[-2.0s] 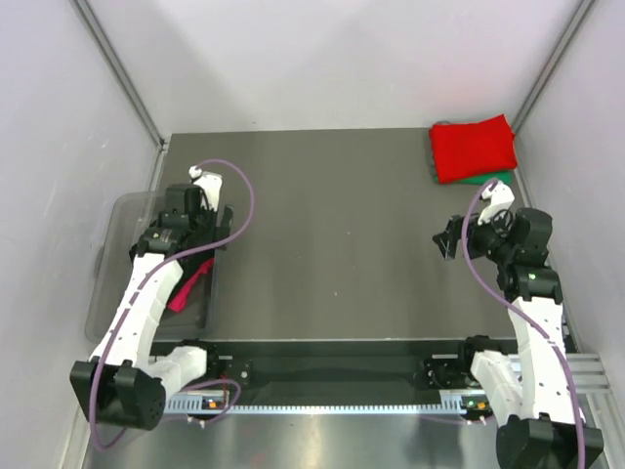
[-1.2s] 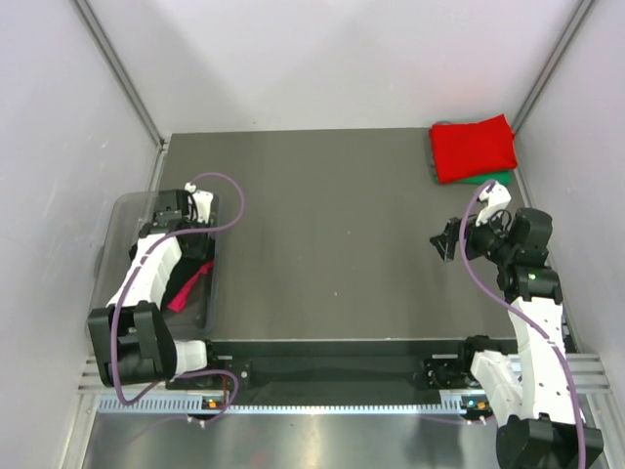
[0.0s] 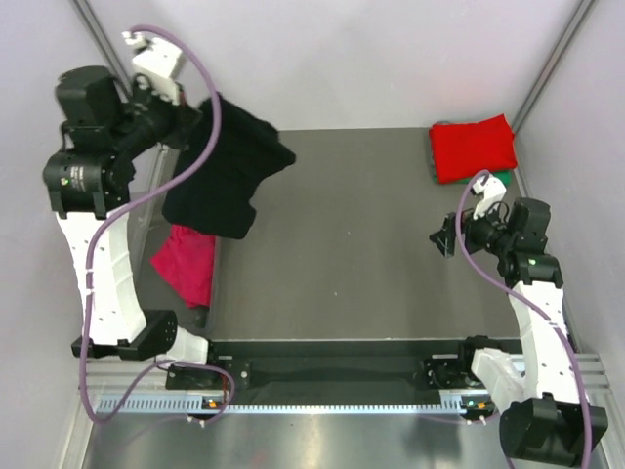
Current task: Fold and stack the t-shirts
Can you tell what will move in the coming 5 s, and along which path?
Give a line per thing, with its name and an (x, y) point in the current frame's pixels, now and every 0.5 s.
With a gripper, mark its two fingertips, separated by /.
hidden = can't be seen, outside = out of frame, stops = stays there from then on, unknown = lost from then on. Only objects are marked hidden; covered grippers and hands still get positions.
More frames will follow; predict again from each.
black t-shirt: (225, 171) (328, 243) (345, 270) stops
robot's left gripper: (200, 117)/(200, 117) (317, 190)/(317, 190) (308, 173)/(324, 185) (217, 198)/(241, 205) (211, 225)/(233, 231) (208, 223)/(229, 228) (213, 213)/(234, 219) (215, 200)/(236, 206) (215, 202)/(236, 208) stops
robot's right gripper: (432, 234)/(461, 222) (444, 231)/(477, 215) (425, 260)/(444, 232) (382, 285)/(383, 257) (361, 313)/(354, 285) (353, 316)/(348, 302) (356, 252)/(356, 252) (364, 309)/(360, 293) (366, 313)/(362, 297) (358, 279)/(358, 279) (355, 278)/(354, 271)

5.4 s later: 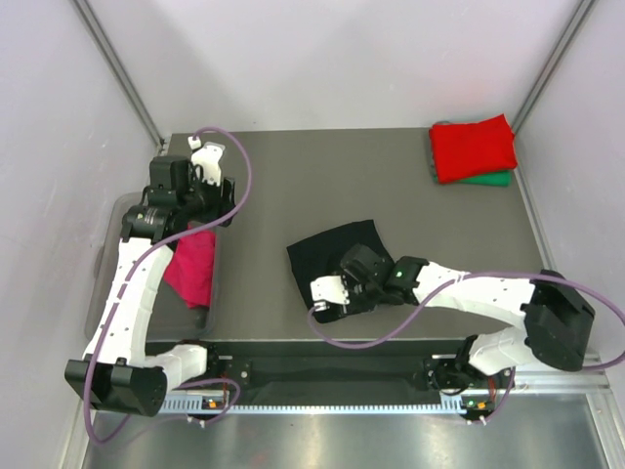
black t-shirt: (343, 267) (343, 267) (344, 264) (353, 248) (360, 241) (369, 241) (386, 237) (393, 235) (393, 235) (382, 218) (368, 236)
robot's left gripper: (214, 206)/(235, 212) (213, 206)/(235, 212) (214, 208)/(235, 214) (219, 186)/(239, 191) (232, 177)/(250, 183) (246, 186)/(263, 192) (302, 248)/(311, 264) (310, 264)/(317, 277) (327, 277)/(327, 277) (310, 223)/(310, 223) (276, 252)/(276, 252)
robot's right gripper: (356, 303)/(353, 286) (355, 299)/(353, 288) (351, 280)/(351, 280) (354, 167)/(354, 167) (391, 139)/(391, 139) (407, 152)/(407, 152) (444, 145)/(444, 145) (447, 154)/(447, 154) (443, 160)/(443, 160) (451, 147)/(451, 147) (463, 184)/(463, 184)

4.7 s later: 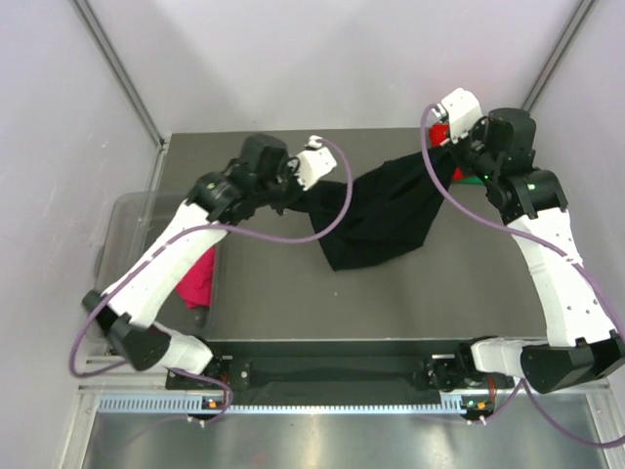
black t-shirt: (377, 209) (363, 250) (359, 255) (356, 257) (356, 257) (356, 257) (356, 255) (367, 248) (372, 249) stops
robot's left gripper: (293, 193)/(293, 193) (267, 267)/(269, 273) (261, 244)/(266, 251) (252, 235)/(258, 242) (250, 240)/(257, 246) (251, 240)/(258, 247) (251, 240)/(258, 246) (254, 220)/(261, 226) (274, 232)/(281, 240) (287, 284)/(290, 292) (302, 278)/(305, 287)
robot's right gripper: (459, 145)/(459, 145) (456, 219)/(463, 215) (426, 216)/(437, 201) (400, 290)/(401, 278) (396, 288)/(396, 275) (394, 282)/(395, 276) (395, 248)/(395, 248) (418, 158)/(418, 158) (442, 166)/(442, 166) (448, 166)/(448, 166) (446, 173)/(446, 173)

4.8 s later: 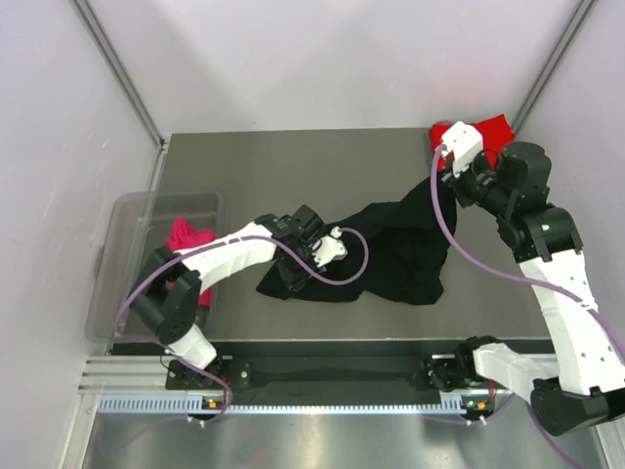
black t-shirt: (374, 251) (374, 252) (383, 241) (382, 241) (379, 241) (379, 246) (379, 246) (377, 219) (388, 221) (368, 259) (363, 261)
robot's left gripper: (295, 281)/(298, 290) (312, 275)/(312, 275) (318, 216)/(318, 216) (283, 300)/(282, 305) (301, 224)/(305, 236) (290, 211)/(303, 225) (296, 241)/(296, 241) (280, 178)/(280, 178) (230, 181)/(230, 181) (253, 256)/(253, 256) (253, 306)/(256, 314)
robot's right gripper: (445, 172)/(445, 172) (444, 177)/(444, 177) (455, 143)/(455, 143) (467, 146)/(467, 146) (467, 143)/(467, 143) (460, 153)/(460, 153) (458, 153)/(458, 153) (470, 139)/(470, 139) (531, 137)/(531, 137) (478, 205)/(478, 205) (467, 214)/(467, 214)

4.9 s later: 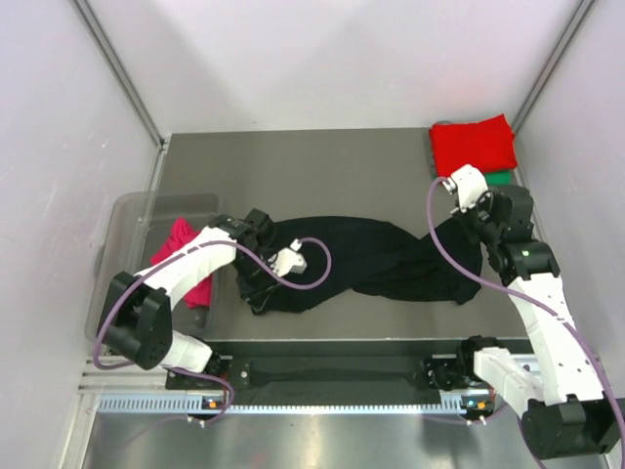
black t-shirt: (363, 261) (357, 263) (355, 264) (355, 264) (355, 264) (355, 264) (355, 264) (359, 258) (388, 222) (391, 188) (395, 191)
robot's left gripper: (256, 303)/(258, 310) (259, 288)/(263, 303) (261, 313)/(264, 326) (266, 313)/(268, 326) (266, 319)/(268, 336) (266, 322)/(268, 338) (266, 326)/(267, 337) (266, 323)/(266, 323) (243, 192)/(243, 192) (185, 108)/(185, 108) (164, 94)/(164, 94)
robot's right gripper: (468, 213)/(468, 213) (467, 219)/(467, 219) (465, 223)/(465, 223) (464, 224)/(464, 224) (462, 225)/(462, 225) (460, 226)/(460, 226) (460, 224)/(460, 224) (462, 222)/(462, 222) (508, 133)/(508, 133) (604, 88)/(604, 88) outside

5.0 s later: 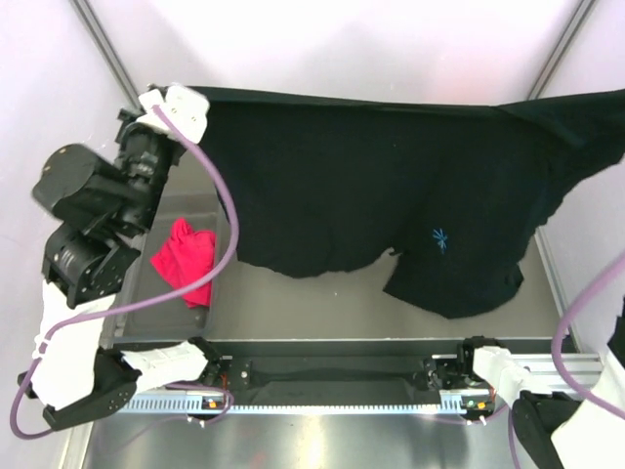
black t-shirt: (395, 191) (387, 201) (384, 194) (381, 207) (379, 246) (373, 262) (364, 247) (362, 238) (362, 234) (362, 240) (362, 245)
robot's left gripper: (161, 93)/(161, 93) (171, 80)/(171, 80) (196, 95)/(196, 95) (138, 119)/(138, 119) (120, 97)/(120, 97) (233, 148)/(233, 148) (259, 143)/(259, 143) (267, 120)/(267, 120) (268, 139)/(268, 139) (263, 140)/(263, 140) (259, 150)/(259, 150)
robot's right gripper: outside outside (616, 86)/(616, 86) outside outside (540, 133)/(540, 133) (490, 141)/(490, 141) (492, 118)/(492, 118) (487, 144)/(487, 144) (483, 165)/(483, 165) (478, 185)/(478, 185)

